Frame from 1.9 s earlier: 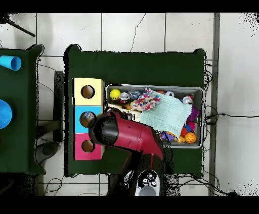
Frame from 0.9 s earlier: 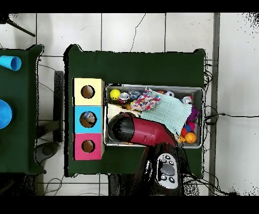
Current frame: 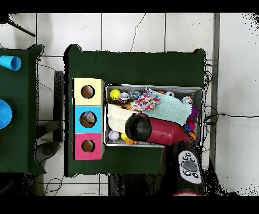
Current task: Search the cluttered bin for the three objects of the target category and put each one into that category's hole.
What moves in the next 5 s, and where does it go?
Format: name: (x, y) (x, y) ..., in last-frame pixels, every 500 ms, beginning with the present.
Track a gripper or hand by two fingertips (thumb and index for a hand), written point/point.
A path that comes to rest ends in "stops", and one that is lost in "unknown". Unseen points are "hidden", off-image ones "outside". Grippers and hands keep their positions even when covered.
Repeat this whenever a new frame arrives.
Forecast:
orange plate: hidden hidden hidden hidden hidden hidden (27, 31) (7, 68) (0, 73) hidden (0, 77)
human hand: outside outside outside outside outside outside (44, 26)/(49, 32) (17, 64)/(22, 71) (0, 79)/(2, 86) (0, 80)/(2, 89) (0, 78)/(6, 89)
gripper: (141, 117)/(149, 118) (144, 115)/(152, 117) (146, 111)/(154, 113) (144, 110)/(152, 111) (141, 108)/(149, 109) (138, 109)/(146, 111) (129, 121)/(137, 122) (125, 119)/(133, 120) (124, 119)/(133, 119) (125, 118)/(133, 119) (125, 114)/(134, 115)

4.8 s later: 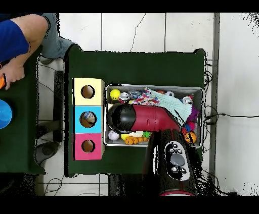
gripper: (125, 116)/(133, 117) (125, 112)/(134, 113) (125, 111)/(133, 112) (124, 109)/(132, 110) (127, 104)/(135, 105) (135, 92)/(144, 93) (144, 86)/(152, 88) (144, 87)/(153, 89) (144, 91)/(152, 92) (145, 94)/(154, 95) (146, 95)/(154, 96)

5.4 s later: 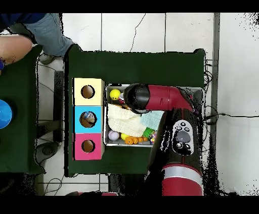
multicolored polka-dot cloth: hidden hidden hidden hidden (138, 96) (130, 88) (119, 88) (106, 92) (96, 97) (92, 101) (89, 102)
human hand: outside (1, 98)/(14, 104) (0, 126)/(6, 135) outside outside outside outside outside outside outside outside
gripper: (145, 98)/(153, 99) (142, 107)/(150, 108) (144, 110)/(146, 110) (145, 107)/(145, 107) (141, 98)/(141, 98) (134, 91)/(134, 91) (125, 90)/(125, 90) (108, 98)/(108, 98) (98, 102)/(98, 102) (95, 106)/(95, 106) (93, 108)/(93, 108)

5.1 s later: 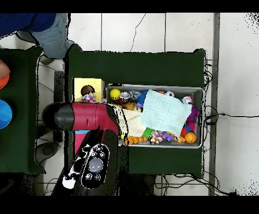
multicolored polka-dot cloth: (89, 103) (92, 95) (92, 87) (90, 80) (89, 80) (89, 80) (89, 80) (89, 81) (87, 86) (86, 90) (86, 90)
gripper: (93, 108)/(93, 108) (94, 100)/(94, 100) (92, 88)/(92, 88) (91, 81)/(91, 81) (92, 83)/(92, 83) (92, 83)/(92, 83) (91, 83)/(91, 83) (91, 83)/(91, 83) (90, 92)/(90, 92) (91, 95)/(91, 95) (95, 92)/(95, 92)

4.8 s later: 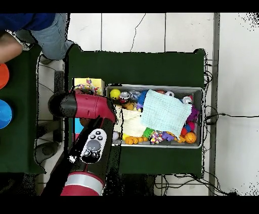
gripper: (93, 93)/(93, 93) (95, 91)/(95, 91) (96, 90)/(96, 90) (96, 88)/(96, 88) (96, 88)/(96, 88) (96, 88)/(96, 88) (96, 88)/(96, 88) (91, 87)/(97, 88) (91, 87)/(97, 88) (91, 87)/(97, 88) (94, 88)/(94, 88)

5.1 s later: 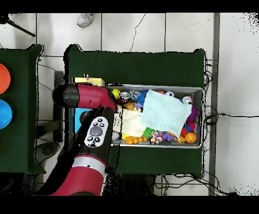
gripper: (94, 88)/(94, 88) (94, 88)/(94, 88) (95, 88)/(95, 88) (95, 89)/(95, 89) (95, 89)/(95, 89) (93, 90)/(93, 90) (91, 91)/(91, 91) (89, 89)/(89, 89) (87, 87)/(87, 87) (88, 89)/(88, 89) (87, 89)/(87, 89)

